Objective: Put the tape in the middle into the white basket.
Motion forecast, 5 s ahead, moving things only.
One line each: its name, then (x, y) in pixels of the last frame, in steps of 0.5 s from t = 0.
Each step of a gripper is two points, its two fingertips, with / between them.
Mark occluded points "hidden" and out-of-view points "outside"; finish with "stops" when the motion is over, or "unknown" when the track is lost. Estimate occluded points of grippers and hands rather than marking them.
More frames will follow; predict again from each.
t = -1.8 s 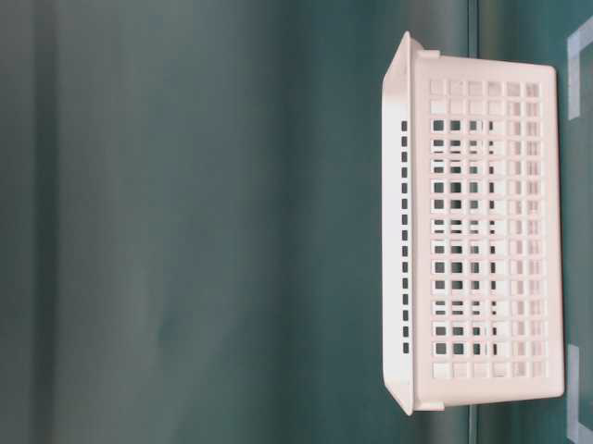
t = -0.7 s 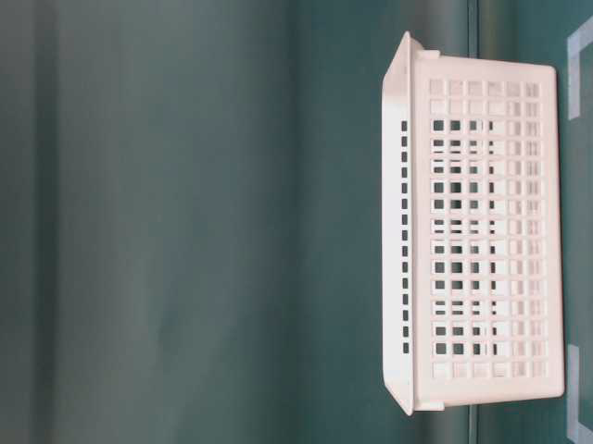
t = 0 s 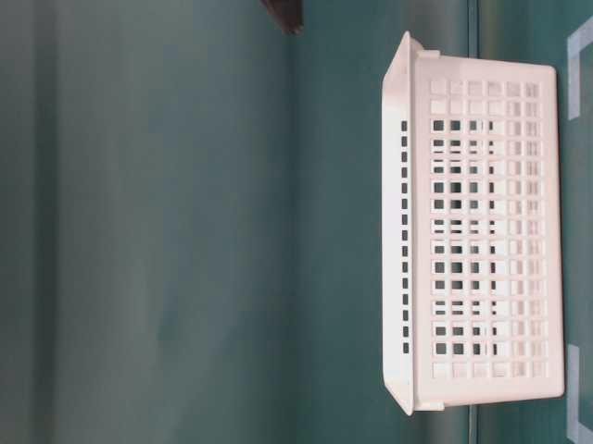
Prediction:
robot's right gripper: (288, 4)/(299, 50) (385, 81)/(376, 110) (451, 112)/(432, 139) (507, 149)/(482, 168) (584, 179)/(544, 194) outside/(591, 214) outside outside outside outside outside

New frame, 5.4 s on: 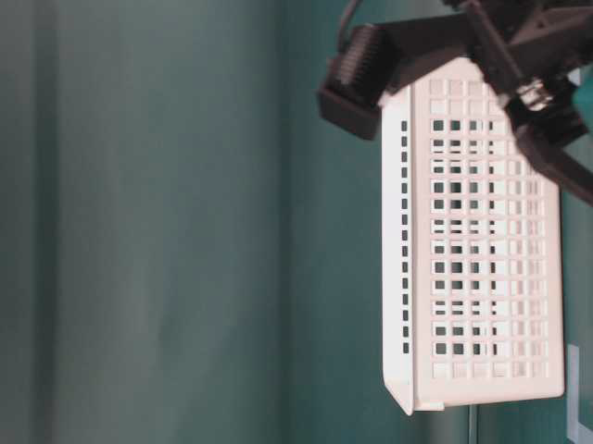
teal tape roll: hidden (573, 227) (479, 212) (408, 197) (374, 175) (360, 150) (360, 134) (414, 126) (527, 128) stops
robot's right gripper: outside outside (483, 256)/(475, 249) (387, 238)/(395, 231) (366, 217)/(375, 204) (352, 188)/(360, 169) (349, 170)/(356, 147) (365, 167)/(370, 144) (362, 172)/(367, 141) (301, 159)/(316, 140) (244, 71)/(272, 83)

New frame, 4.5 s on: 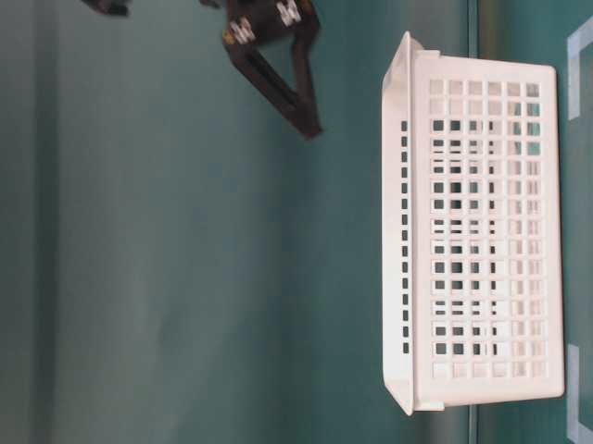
robot's right gripper: (299, 157)/(314, 139) (245, 68)/(272, 81) outside/(278, 29) outside outside outside outside outside outside outside outside

